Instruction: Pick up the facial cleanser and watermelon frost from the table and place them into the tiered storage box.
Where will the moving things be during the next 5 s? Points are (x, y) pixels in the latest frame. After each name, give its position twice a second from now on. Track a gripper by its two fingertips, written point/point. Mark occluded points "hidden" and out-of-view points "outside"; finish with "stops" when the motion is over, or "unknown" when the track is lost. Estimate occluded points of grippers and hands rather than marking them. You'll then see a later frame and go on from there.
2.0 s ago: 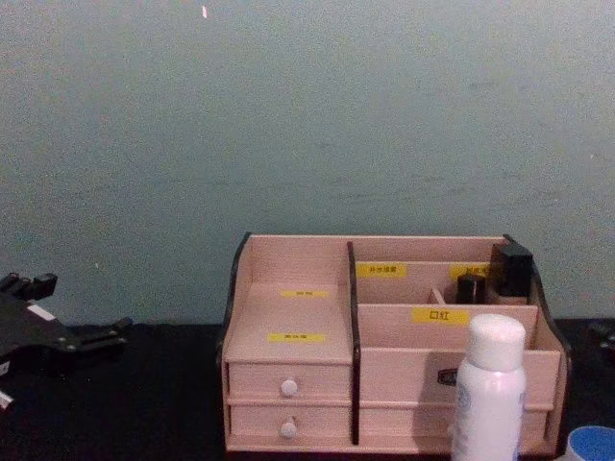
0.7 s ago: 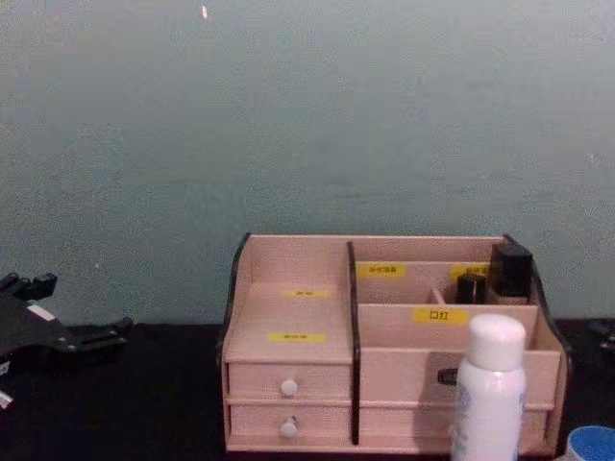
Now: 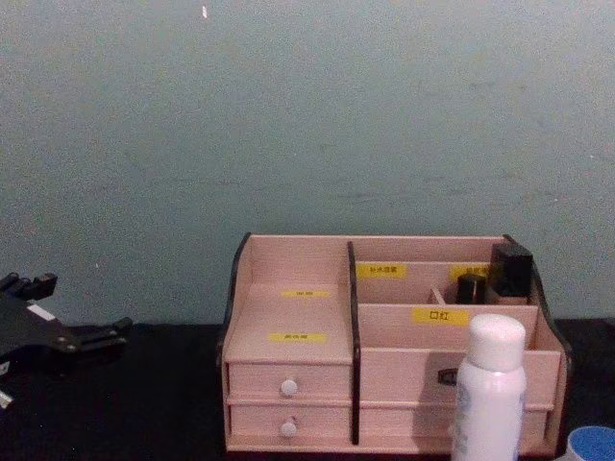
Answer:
robot's right gripper: (613, 329)/outside outside outside (575, 446)/outside (520, 446)/(563, 382) (488, 440)/(533, 381) (464, 429)/(509, 375) (446, 420)/(492, 369) (446, 419)/(492, 369) (451, 410)/(484, 374) (454, 407)/(482, 376)

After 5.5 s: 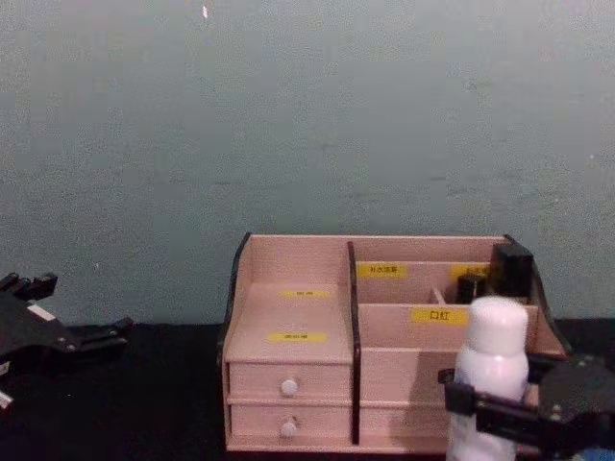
white spray bottle: (489, 388) (482, 291) (464, 231) (449, 207) (445, 204) (430, 212) (420, 219) (413, 238) (411, 250) (409, 254) (398, 271)
robot's right gripper: (453, 394)/(480, 364) (456, 274)/(483, 254) (431, 210)/(463, 195) (420, 192)/(451, 179) (417, 189)/(448, 176) (403, 198)/(434, 186) (393, 205)/(423, 193) (386, 224)/(415, 212) (384, 236)/(414, 225) (385, 236)/(414, 224) (376, 239)/(425, 220)

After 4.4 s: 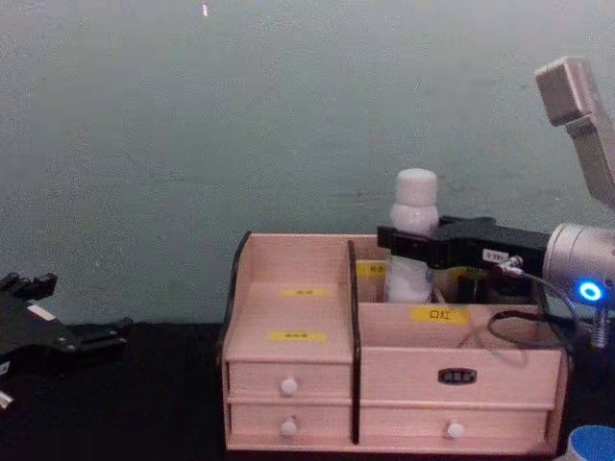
white spray bottle: (411, 250) (398, 271) stops
robot's right gripper: (385, 236)/(414, 224) (378, 239)/(423, 221) (376, 239)/(425, 220) (385, 220)/(435, 200) (458, 215)/(509, 192) (563, 308)/(610, 273) outside outside outside (593, 445)/outside (589, 459)/outside

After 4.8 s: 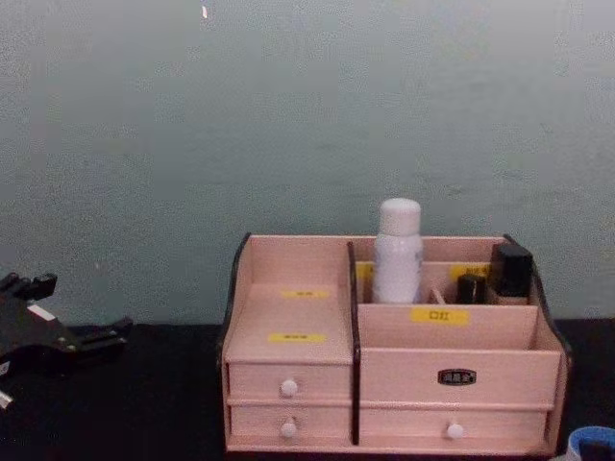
clear jar with blue lid: (592, 459) (592, 459) (592, 459) (592, 459) (592, 459) (591, 459) (589, 459) (574, 459) (518, 432) (446, 389) (382, 334)
robot's right gripper: (589, 454)/outside outside outside outside outside outside outside outside/(600, 436) (520, 435)/(543, 395) (441, 385)/(463, 345) (371, 323)/(396, 289)

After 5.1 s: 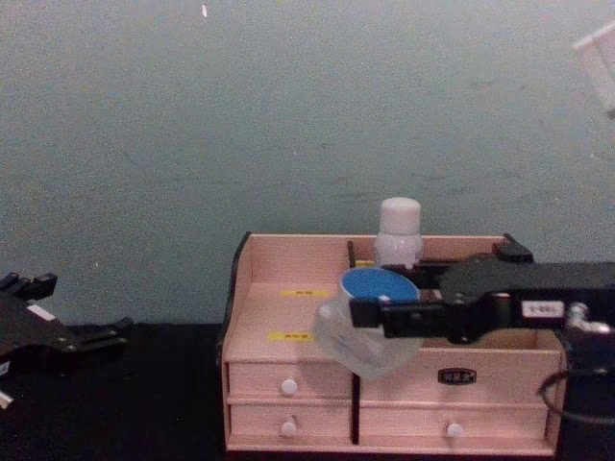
clear jar with blue lid: (370, 323) (327, 300) (315, 297) (304, 294) (297, 295) (297, 298) stops
robot's right gripper: (358, 312)/(385, 280) (312, 282)/(341, 254) (292, 265)/(322, 241) (281, 273)/(311, 251) (279, 282)/(310, 261) (282, 283)/(313, 263) (281, 284)/(312, 264) (276, 288)/(317, 261) (276, 290)/(319, 261) (282, 246)/(328, 212) (354, 285)/(392, 240)

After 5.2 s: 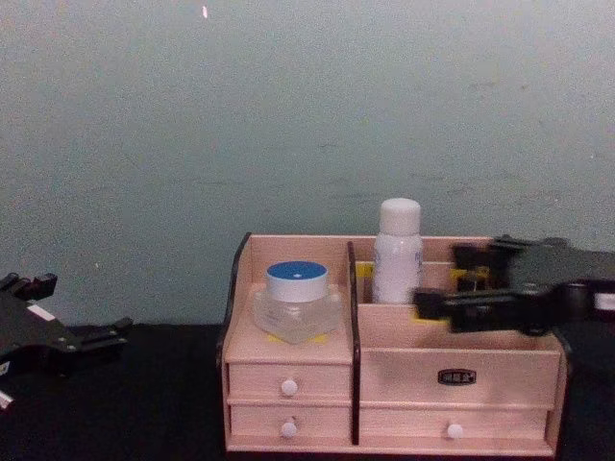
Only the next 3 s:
robot's right gripper: (415, 303)/(453, 256) (556, 240)/outside (584, 283)/outside (586, 288)/outside stops

